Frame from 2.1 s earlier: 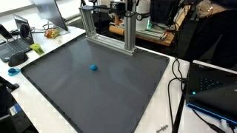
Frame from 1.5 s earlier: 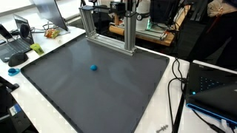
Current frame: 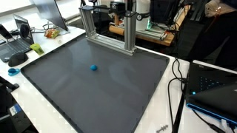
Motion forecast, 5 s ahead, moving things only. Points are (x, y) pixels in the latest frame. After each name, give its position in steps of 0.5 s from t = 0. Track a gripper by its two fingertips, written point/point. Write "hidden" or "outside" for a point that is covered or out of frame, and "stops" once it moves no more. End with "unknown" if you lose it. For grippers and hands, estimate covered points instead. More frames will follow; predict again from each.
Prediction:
gripper: outside outside (107, 1)/(120, 4) (107, 4)/(120, 7) (108, 6)/(120, 8) (110, 6)/(122, 9) (110, 6)/(122, 9) (110, 6)/(122, 9) (112, 9)/(121, 11) stops

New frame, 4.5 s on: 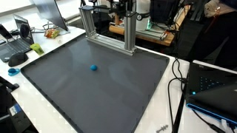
wooden roller: (117, 27) (117, 26) (117, 26) (117, 26) (117, 26) (117, 26) (117, 26) (117, 26) (115, 26) (110, 24) (103, 23)
gripper: (112, 9)/(119, 11) (112, 9)/(119, 10) (112, 8)/(119, 10) (112, 9)/(120, 11) (111, 7)/(121, 9) (112, 8)/(119, 9) (112, 9)/(120, 10) (113, 9)/(119, 10) (112, 9)/(118, 10) (108, 5)/(114, 6) outside

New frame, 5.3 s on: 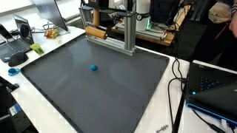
wooden roller: (96, 28) (93, 35) (91, 42) (92, 54) (91, 59) (91, 61) (91, 62) (92, 62) stops
gripper: (91, 4)/(99, 6) (83, 20)/(90, 22) (84, 23)/(91, 25) (85, 37)/(92, 38) (84, 42)/(91, 44) (83, 45)/(90, 46) (83, 47)/(90, 48) stops

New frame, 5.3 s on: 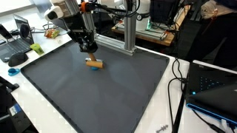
gripper: (85, 49)/(91, 49) (84, 49)/(91, 50) (83, 50)/(90, 51) (83, 51)/(90, 51) (84, 50)/(91, 50) (85, 50)/(91, 51) (84, 51)/(91, 51) (82, 53)/(89, 53) (82, 53)/(89, 54) (83, 52)/(90, 52) (83, 51)/(89, 52)

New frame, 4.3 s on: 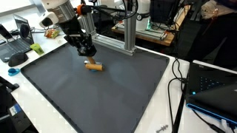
wooden roller: (93, 65) (93, 65) (93, 65) (93, 65) (93, 65) (95, 64) (98, 60) (97, 53) (97, 45) (94, 45) (92, 54)
gripper: (83, 52)/(90, 53) (83, 51)/(89, 52) (82, 51)/(88, 52) (82, 52)/(89, 53) (84, 51)/(91, 53) (87, 51)/(94, 52) (91, 46)/(99, 46) (91, 28)/(99, 26) (86, 24)/(95, 21) (85, 29)/(94, 25) (84, 40)/(91, 36)

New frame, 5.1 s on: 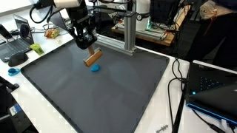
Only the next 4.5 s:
wooden roller: (92, 56) (93, 62) (92, 64) (93, 65) (96, 66) (101, 66) (101, 65) (100, 64) (98, 63) (97, 63)
gripper: (84, 43)/(91, 39) (85, 51)/(91, 46) (85, 54)/(90, 49) (85, 54)/(90, 49) (87, 55)/(92, 50) (90, 56)/(95, 51) (96, 54)/(100, 49) (98, 54)/(102, 49) (92, 50)/(96, 46) (89, 50)/(94, 46)

